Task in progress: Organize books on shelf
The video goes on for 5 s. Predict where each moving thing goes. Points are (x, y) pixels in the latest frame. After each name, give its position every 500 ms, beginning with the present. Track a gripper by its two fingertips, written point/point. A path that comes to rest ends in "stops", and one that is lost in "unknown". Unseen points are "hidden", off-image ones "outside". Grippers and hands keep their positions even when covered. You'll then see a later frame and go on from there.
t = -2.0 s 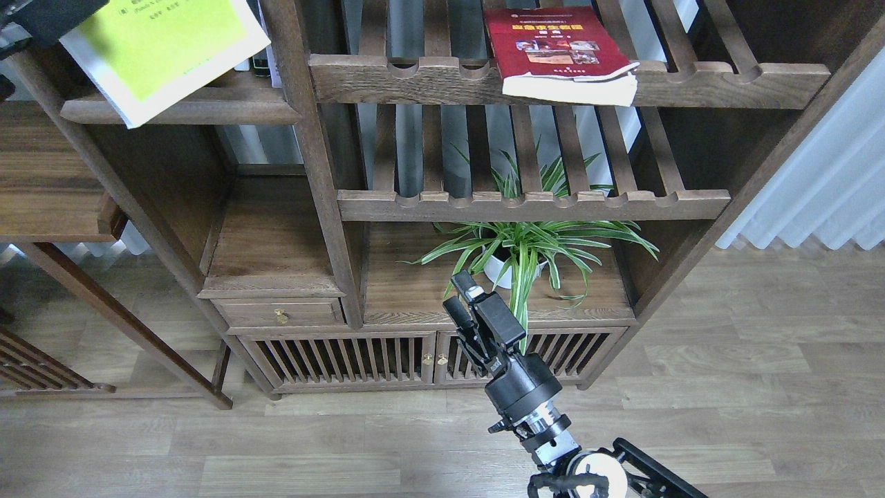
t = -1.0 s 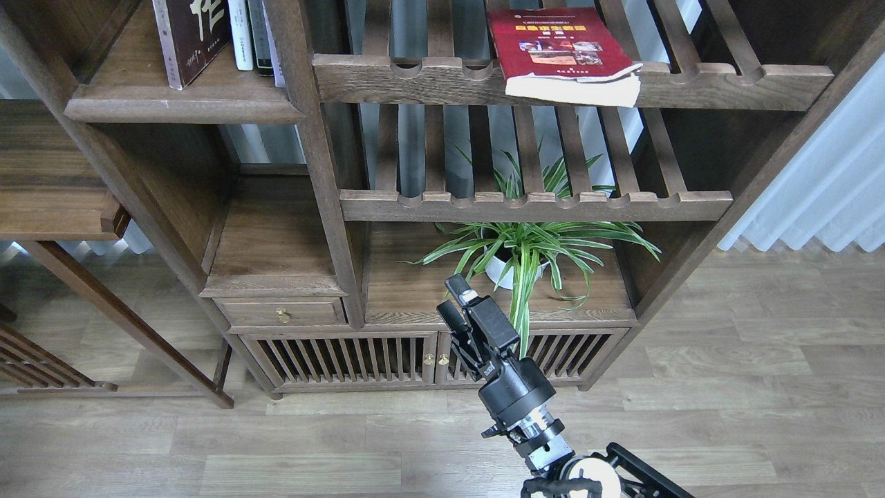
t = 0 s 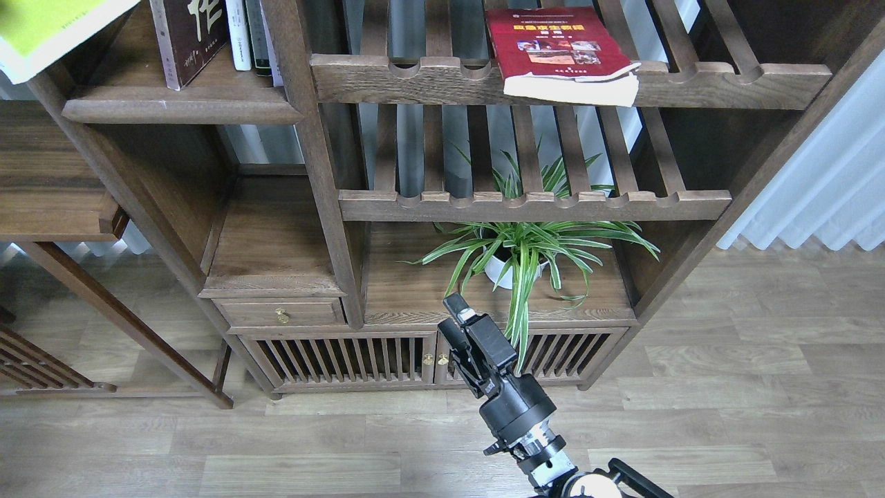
yellow-green book: (50, 14) (79, 16) (79, 11) (103, 7) (119, 3) (128, 5) (139, 7) (148, 10) (146, 18) (135, 24) (136, 24)
robot's right gripper: (469, 295)/(421, 323) (470, 296)/(422, 325) (466, 294)/(419, 324) (468, 292)/(420, 321) (467, 291)/(420, 320) (474, 296)/(425, 324) (478, 292)/(424, 322) (477, 292)/(424, 322) (479, 294)/(426, 324) (481, 295)/(428, 325) (490, 297)/(438, 325)

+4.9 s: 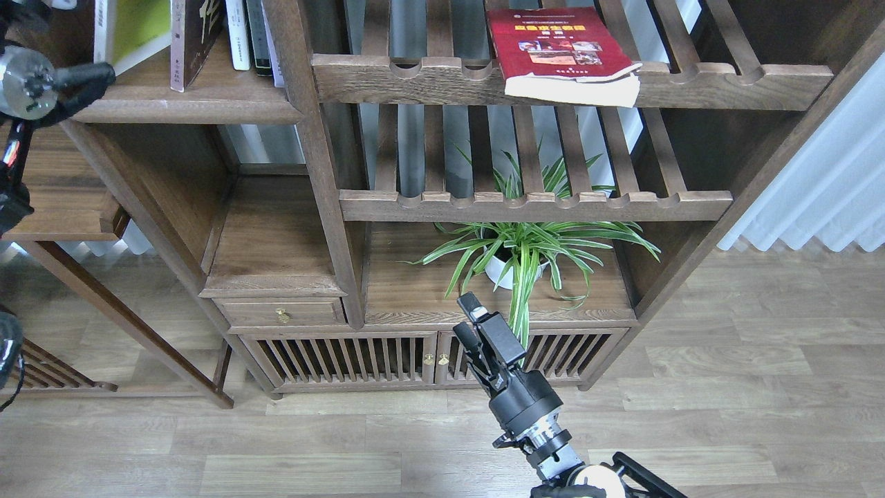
robot's left gripper: outside outside outside outside outside (211, 45)/(290, 94) (218, 84)/(292, 127) (250, 101)/(319, 146) (259, 123)/(325, 168) (254, 137)/(319, 180) (244, 153)/(310, 194)
robot's right gripper: (489, 296)/(436, 325) (526, 265)/(471, 286) (544, 223)/(484, 241) (569, 168)/(502, 183) (565, 142)/(496, 160) (544, 123)/(477, 144) (547, 104)/(478, 126) (564, 80)/(494, 100) (585, 67)/(516, 84) (585, 54)/(515, 72) (585, 48)/(516, 66)

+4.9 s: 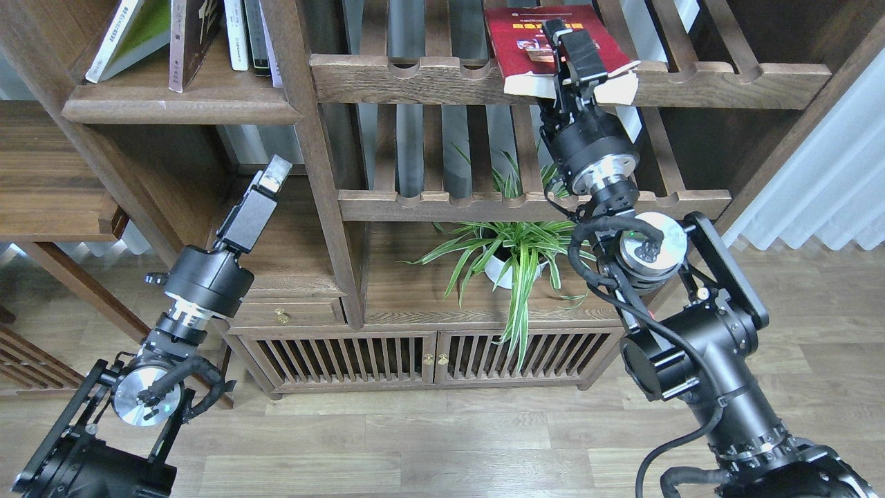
red book: (561, 53) (563, 50) (568, 50) (573, 41) (606, 37) (637, 41) (597, 115) (545, 172) (506, 224) (464, 268) (432, 308)
robot's left gripper: (248, 150)/(314, 191) (240, 158)/(305, 198) (239, 170)/(304, 209) (240, 172)/(304, 211) (245, 171)/(308, 210) (244, 178)/(308, 216) (248, 194)/(310, 229) (320, 221)/(370, 258) (343, 236)/(394, 272) (349, 259)/(401, 294) (386, 288)/(434, 327)
robot's right gripper: (584, 50)/(515, 68) (589, 42)/(526, 59) (585, 52)/(544, 64) (573, 46)/(569, 47) (598, 39)/(594, 39) (624, 41)/(619, 41) (593, 137)/(589, 137) (539, 195)/(535, 196) (504, 245)/(499, 246) (471, 290)/(467, 292) (439, 323)/(435, 326)

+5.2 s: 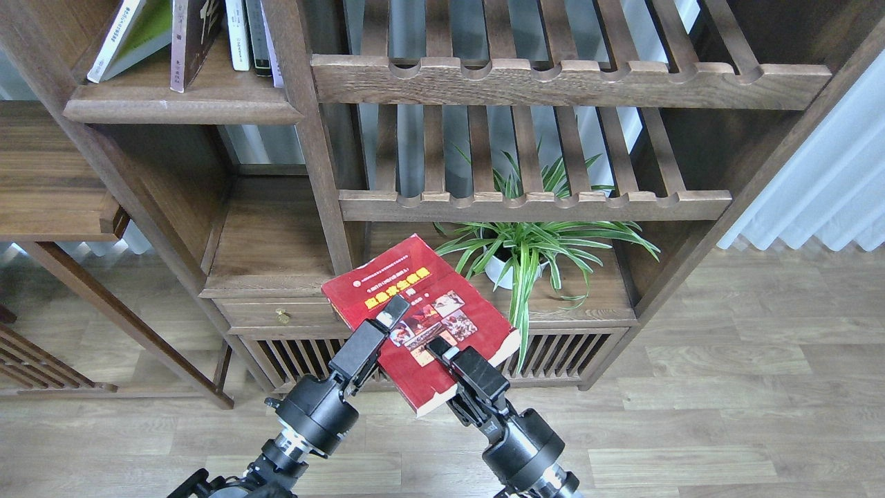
red book: (422, 322) (422, 318) (416, 315) (405, 315) (400, 316) (383, 313) (310, 268) (199, 191) (137, 95) (90, 45) (64, 10)
robot's left gripper: (392, 294)/(434, 329) (420, 308)/(423, 311) (414, 313)/(418, 316) (407, 319)/(410, 322) (404, 319)/(407, 321) (396, 323)/(399, 326) (319, 314)/(322, 317) (208, 192)/(212, 195) (149, 98)/(153, 102) outside outside
robot's right gripper: (426, 340)/(421, 344) (427, 341)/(422, 345) (431, 336)/(421, 344) (437, 329)/(427, 337) (456, 320)/(416, 351) (474, 318)/(431, 350) (473, 312)/(432, 345) stops

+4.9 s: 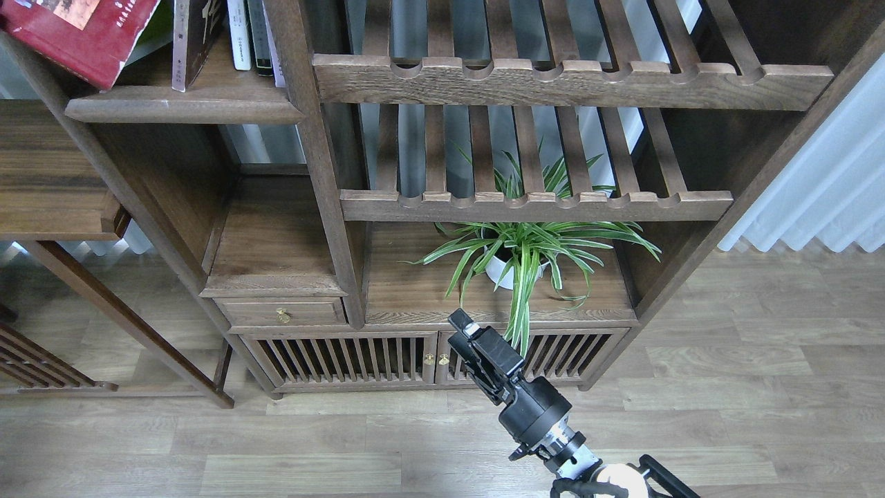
red book: (72, 11) (45, 7) (24, 3) hidden (77, 1) hidden hidden hidden hidden hidden hidden
robot's right gripper: (473, 308)/(433, 341) (474, 307)/(433, 340) (478, 301)/(436, 333) (496, 287)/(453, 318) (495, 277)/(451, 308) (479, 243)/(432, 277) (470, 245)/(423, 281) (433, 221)/(385, 263) (431, 221)/(383, 263) (427, 219)/(379, 262) (423, 227)/(375, 271)

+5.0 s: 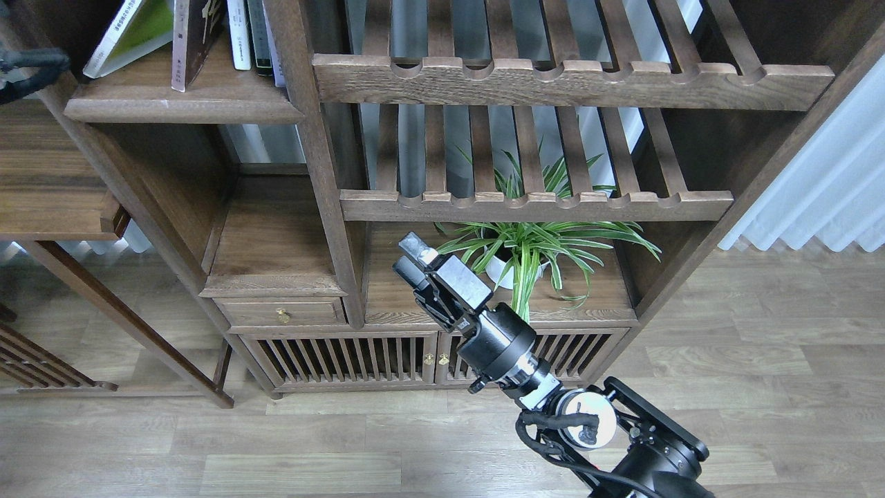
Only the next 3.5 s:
robot's right gripper: (423, 227)/(375, 271) (424, 230)/(376, 274) (424, 231)/(376, 275) (426, 232)/(378, 276) (430, 230)/(382, 273) (434, 241)/(386, 282) (423, 243)/(374, 290) (417, 189)/(363, 242)

